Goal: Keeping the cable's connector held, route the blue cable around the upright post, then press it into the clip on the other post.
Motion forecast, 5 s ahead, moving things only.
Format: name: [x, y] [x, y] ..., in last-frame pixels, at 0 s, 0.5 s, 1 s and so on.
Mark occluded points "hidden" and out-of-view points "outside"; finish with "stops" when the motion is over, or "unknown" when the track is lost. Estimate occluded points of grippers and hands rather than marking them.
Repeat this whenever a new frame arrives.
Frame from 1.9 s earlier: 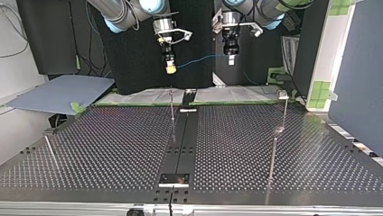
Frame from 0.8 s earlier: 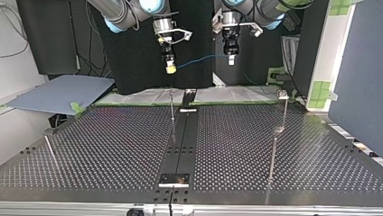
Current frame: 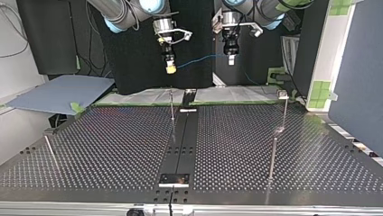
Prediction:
blue cable with connector: [223, 58] [223, 58] [223, 58] [223, 58] [223, 58] [223, 58] [223, 58] [223, 56] [224, 56] [227, 64] [235, 80]
robot's left gripper: [230, 62] [230, 62] [230, 62] [230, 62] [230, 62] [230, 62] [231, 61] [232, 57] [230, 58] [238, 66] [254, 88]
robot's right gripper: [171, 69] [171, 69] [171, 69] [171, 69] [171, 69] [171, 69] [171, 69] [169, 62] [169, 64] [177, 76] [178, 94]

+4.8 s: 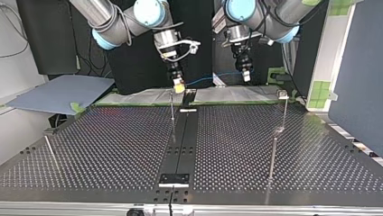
blue cable with connector: [231, 73] [241, 89] [251, 105] [259, 114] [266, 131] [264, 143] [264, 147] [261, 150] [258, 151] [255, 148] [250, 143]
robot's left gripper: [246, 78] [267, 102] [297, 120] [308, 134] [324, 158] [312, 166] [311, 173] [303, 170] [297, 167] [289, 163] [286, 159]
robot's right gripper: [180, 87] [180, 104] [187, 115] [192, 129] [191, 148] [197, 156] [201, 159] [196, 161] [194, 156] [199, 144] [196, 132]

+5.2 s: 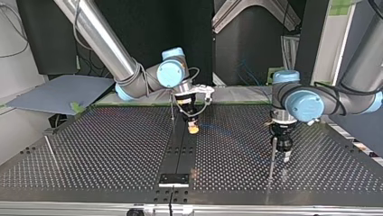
blue cable with connector: [248, 141] [244, 135] [242, 129] [241, 126] [239, 124] [238, 124] [237, 123] [236, 123] [235, 122] stops
robot's left gripper: [281, 155] [273, 152] [274, 151] [275, 151] [275, 151] stops
robot's right gripper: [194, 126] [193, 119] [191, 105] [191, 97] [189, 89] [185, 85] [178, 79] [170, 73] [163, 75] [158, 76] [151, 73]

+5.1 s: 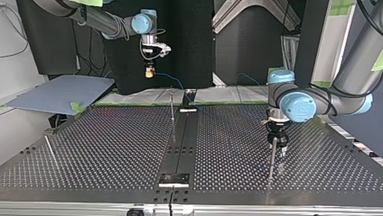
robot's left gripper: [277, 150] [276, 149] [273, 146] [273, 143] [273, 140] [282, 141] [284, 137] [283, 137] [283, 132] [280, 127] [281, 122]

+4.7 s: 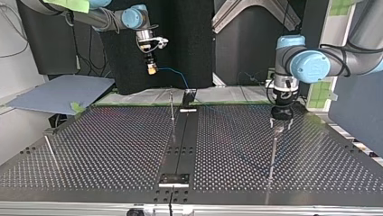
robot's left gripper: [281, 125] [282, 121] [292, 119] [321, 128] [319, 138] [297, 142] [289, 129] [287, 131] [290, 133] stops

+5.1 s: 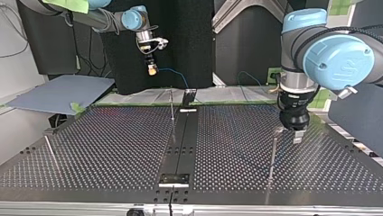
robot's left gripper: [293, 134] [278, 133] [245, 138] [230, 137] [231, 144] [231, 143] [237, 146] [235, 140] [237, 138] [233, 130] [235, 127]

